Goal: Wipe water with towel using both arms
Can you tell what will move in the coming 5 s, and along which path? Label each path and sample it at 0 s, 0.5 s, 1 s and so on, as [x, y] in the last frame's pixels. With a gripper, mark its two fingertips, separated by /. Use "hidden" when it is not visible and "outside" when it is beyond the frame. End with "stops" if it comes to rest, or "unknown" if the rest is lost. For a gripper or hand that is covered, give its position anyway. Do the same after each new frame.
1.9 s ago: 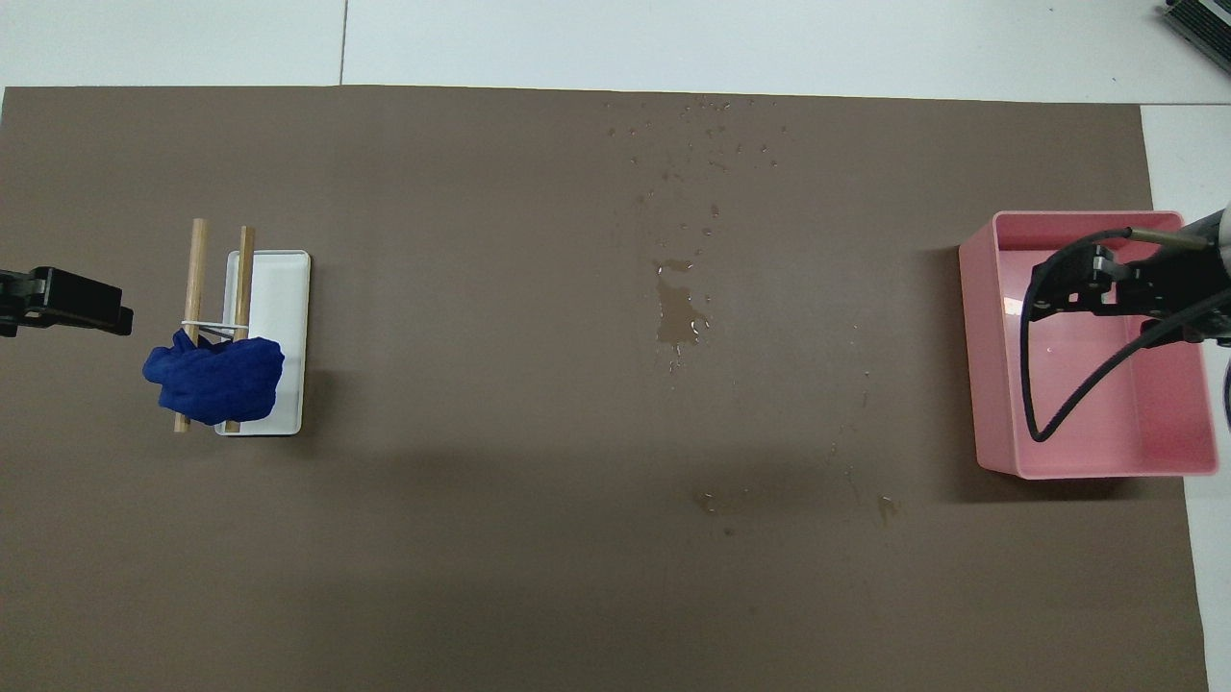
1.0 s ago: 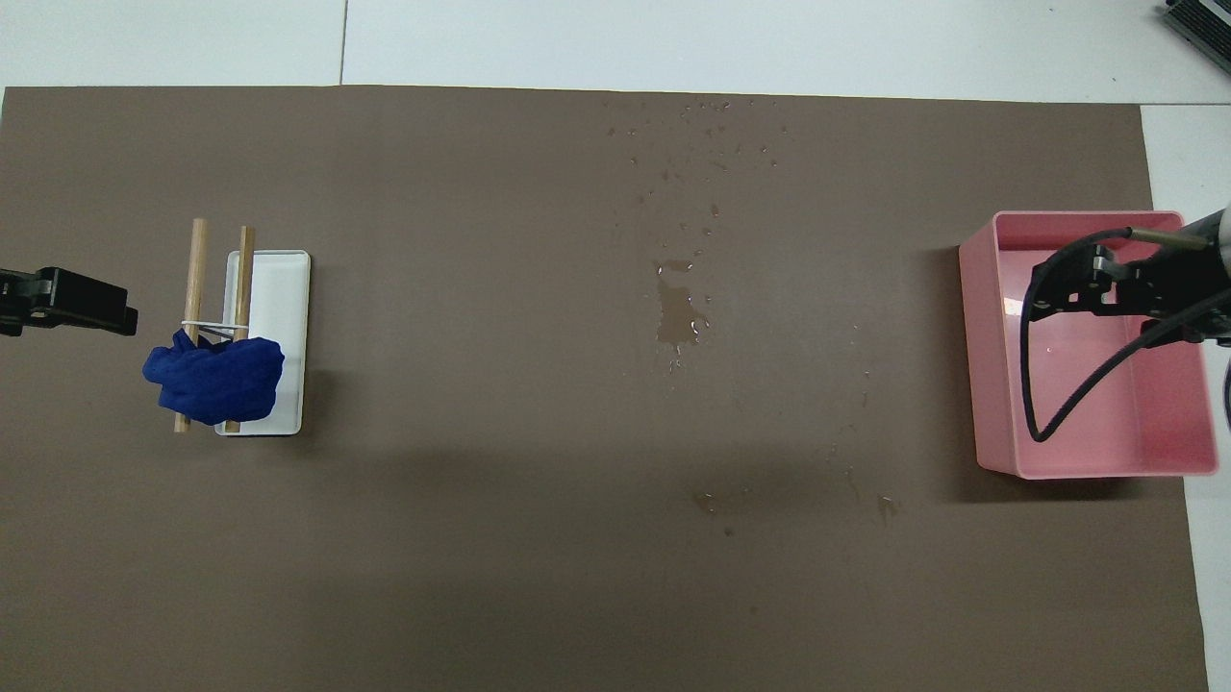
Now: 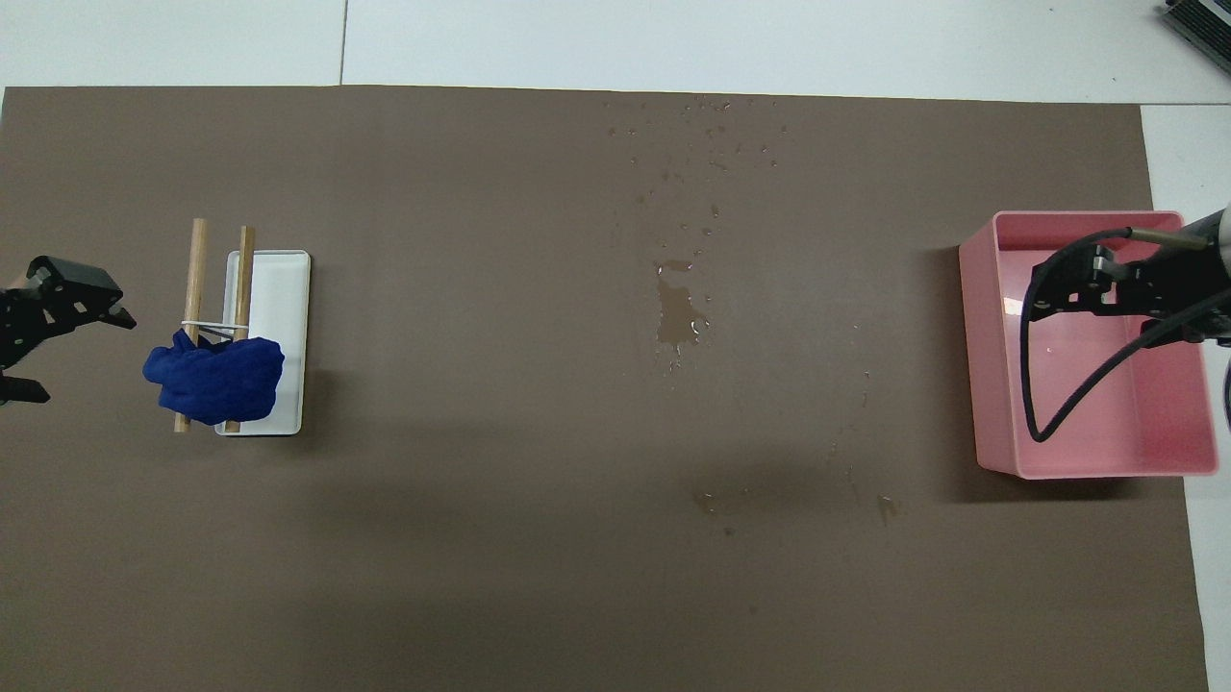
blue towel: [215, 377] [215, 377] [215, 377] [215, 377] [218, 378] [218, 379] [222, 372] [274, 353] [429, 360] [542, 331] [671, 325]
robot's left gripper: [119, 319]/[39, 389] [113, 333]/[66, 417] [146, 336]/[119, 419] [171, 331]/[153, 410] [179, 342]/[169, 393] [175, 355]/[170, 379] [183, 350]/[178, 369] [237, 327]/[235, 347] [400, 340]/[403, 360] [508, 316]/[516, 337] [637, 317]/[649, 340]
robot's right gripper: [1142, 335]/[1035, 311] [1142, 335]/[1035, 311] [1142, 335]/[1035, 311] [1142, 335]/[1035, 311] [1142, 335]/[1035, 311] [1142, 335]/[1035, 311] [1143, 336]/[1036, 311] [1076, 342]/[985, 282] [929, 353]/[883, 256] [817, 345]/[797, 244] [742, 349]/[726, 244]

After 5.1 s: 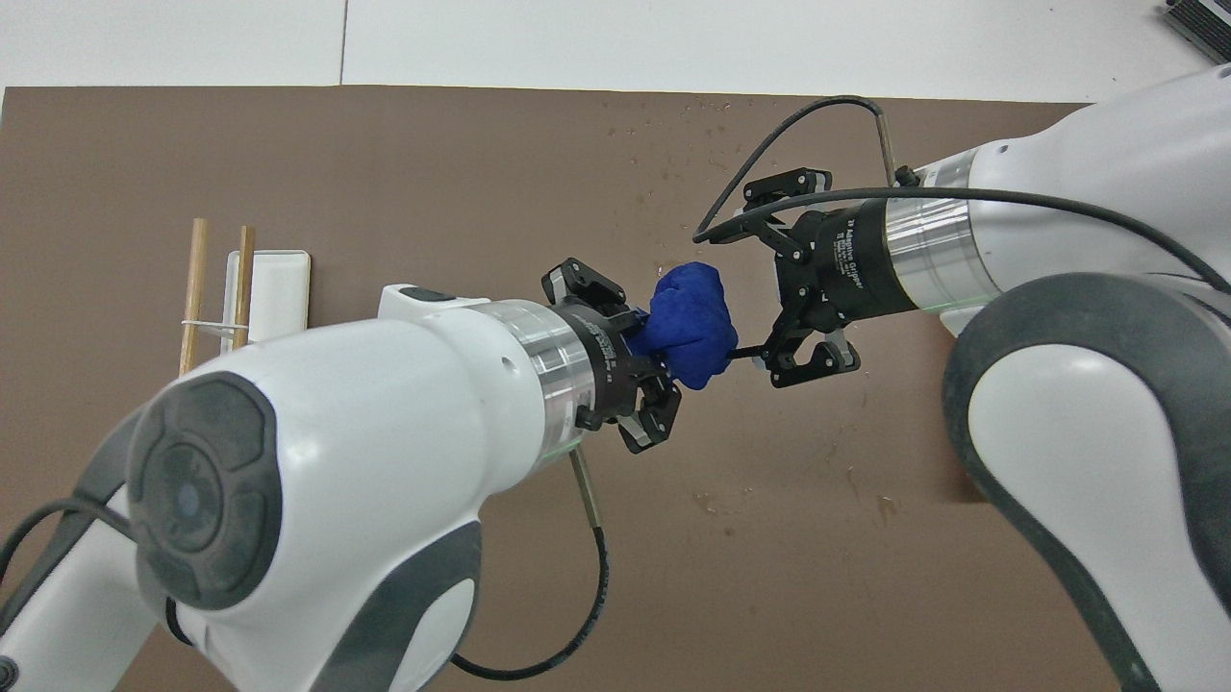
blue towel: [687, 325] [708, 313] [702, 300] [701, 300] [704, 296] [715, 248] [703, 134] [699, 105] [697, 131] [678, 187] [668, 233]
robot's left gripper: [650, 320]/[662, 344] [688, 313]/[701, 336] [684, 300]/[698, 324] [679, 296]/[694, 319] [642, 267]/[693, 349] [459, 238]/[500, 336] [330, 233]/[335, 337] [263, 220]/[259, 324] [168, 253]/[124, 347] [99, 308]/[6, 369] [45, 345]/outside
robot's right gripper: [735, 350]/[719, 246] [711, 343]/[700, 238] [692, 320]/[687, 252] [687, 298]/[685, 275] [698, 290]/[697, 269] [729, 223]/[730, 203] [713, 96]/[717, 78] [711, 66]/[713, 49] [708, 88]/[708, 73] [694, 172]/[693, 159] [685, 256]/[682, 244]

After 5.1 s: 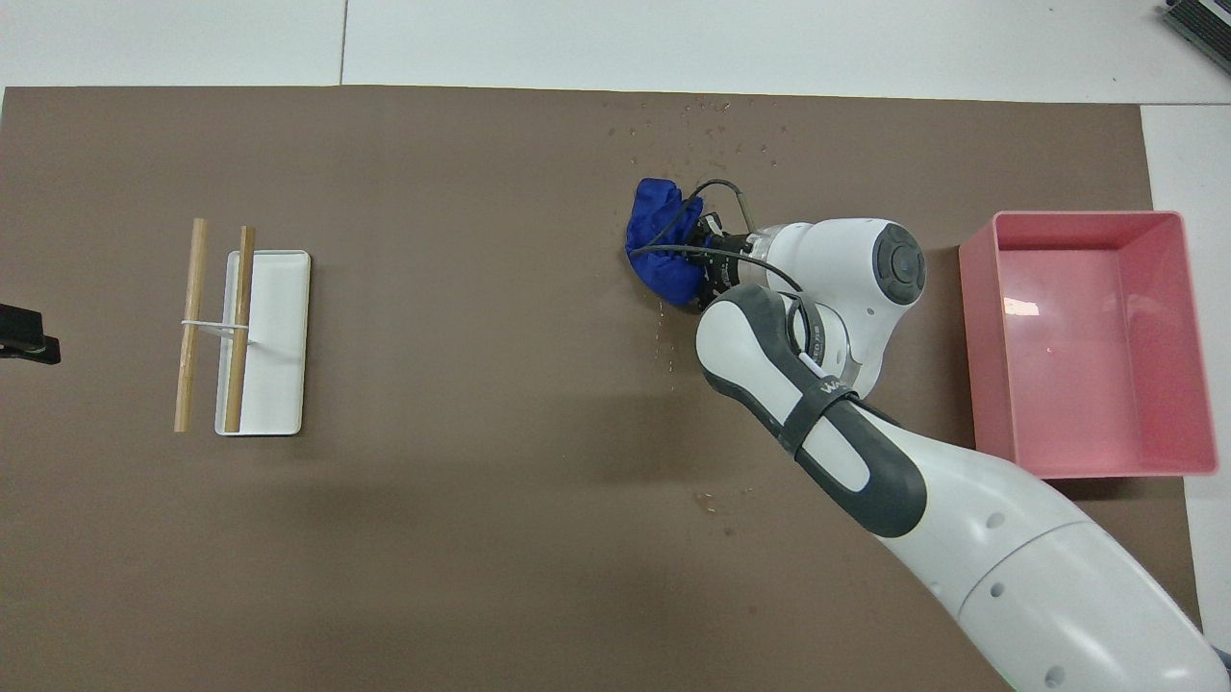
blue towel: [665, 244] [660, 326] [686, 406] [738, 413] [953, 379] [1101, 362] [1115, 388] [1089, 421] [1069, 425] stops
robot's left gripper: [44, 351]/outside [77, 340]/outside [96, 338]/outside [105, 343]/outside [109, 339]/[3, 359] [134, 334]/[30, 345] [139, 333]/[36, 342] stops
robot's right gripper: [681, 273]/[678, 261] [684, 362]/[680, 351] [716, 442]/[710, 430] [781, 411]/[776, 398] [965, 354]/[955, 339] [1134, 338]/[1117, 330] [1166, 364]/[1150, 360] [1128, 413]/[1108, 408] [1161, 375]/[1082, 362] [1126, 347]/[1032, 328] [1167, 331]/[1058, 311]

